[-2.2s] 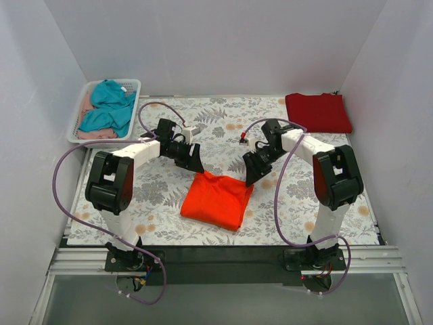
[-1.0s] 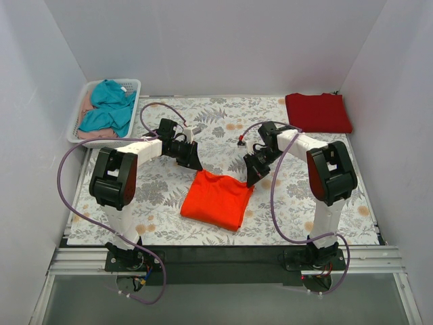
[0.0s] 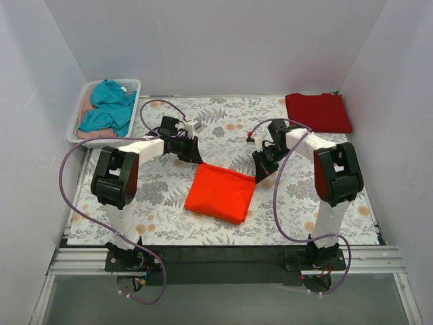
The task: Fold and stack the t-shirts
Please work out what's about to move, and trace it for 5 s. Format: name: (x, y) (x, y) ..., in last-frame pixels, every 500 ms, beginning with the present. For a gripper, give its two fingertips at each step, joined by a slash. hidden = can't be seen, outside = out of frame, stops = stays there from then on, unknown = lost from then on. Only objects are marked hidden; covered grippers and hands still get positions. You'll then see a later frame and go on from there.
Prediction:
folded orange t-shirt: (221, 192) (224, 182) (223, 183) (223, 180) (223, 173) stops
robot's left gripper: (201, 162)/(202, 162) (190, 147)/(197, 147) (211, 179)/(215, 178) (207, 192)/(210, 190) (214, 186)/(216, 186) (210, 199)/(211, 198) (209, 164)/(211, 163) (199, 155)/(201, 153) (193, 139)/(198, 138) (238, 175)/(242, 184) (248, 186)/(249, 194)
robot's right gripper: (256, 182)/(256, 182) (256, 162)/(262, 159) (233, 184)/(234, 183) (239, 195)/(240, 196) (232, 179)/(233, 179) (221, 201)/(221, 201) (230, 149)/(231, 149) (233, 152)/(234, 153) (239, 132)/(246, 132) (266, 153)/(280, 158) (269, 165)/(279, 173)

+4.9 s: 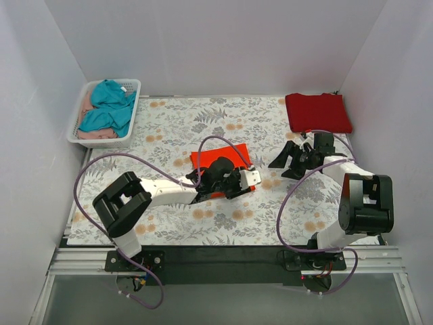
folded orange t-shirt: (223, 171) (223, 171) (223, 171) (222, 170) (223, 170) (224, 170) (230, 165) (256, 136) (286, 110) (293, 101) (299, 99)
robot's left gripper: (243, 182)/(246, 191) (251, 189)/(251, 196) (252, 186)/(253, 191) (252, 184)/(253, 186) (254, 176)/(254, 178) (253, 177)/(254, 179) (241, 159)/(247, 171) (206, 152)/(216, 161) (200, 157)/(216, 168) stops
robot's right gripper: (269, 165)/(281, 174) (268, 165)/(276, 172) (267, 170)/(274, 178) (260, 170)/(269, 180) (244, 168)/(252, 177) (238, 163)/(243, 170) (240, 157)/(240, 157) (267, 125)/(267, 125) (291, 101)/(291, 101) (296, 91)/(296, 91) (305, 89)/(305, 89)

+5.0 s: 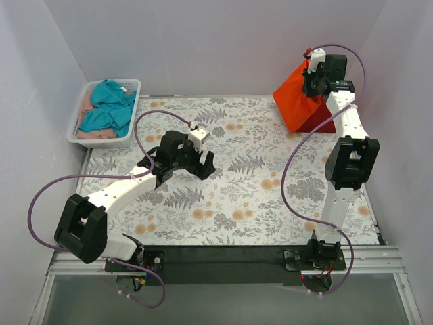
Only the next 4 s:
folded orange t-shirt: (298, 98) (304, 106) (313, 106) (314, 112) stops
robot's left gripper: (200, 157)/(216, 169) (200, 158)/(216, 170) (200, 159)/(216, 170) (200, 158)/(215, 170) (197, 158)/(214, 169) (196, 159)/(213, 170) (192, 158)/(210, 167) (192, 157)/(209, 165) (180, 154)/(201, 157)
robot's right gripper: (304, 89)/(304, 89) (311, 96)/(311, 96) (326, 96)/(326, 96) (320, 110)/(336, 103) (325, 96)/(346, 90) (320, 89)/(329, 90) (320, 99)/(331, 102) (323, 81)/(339, 84) (304, 124)/(320, 122)

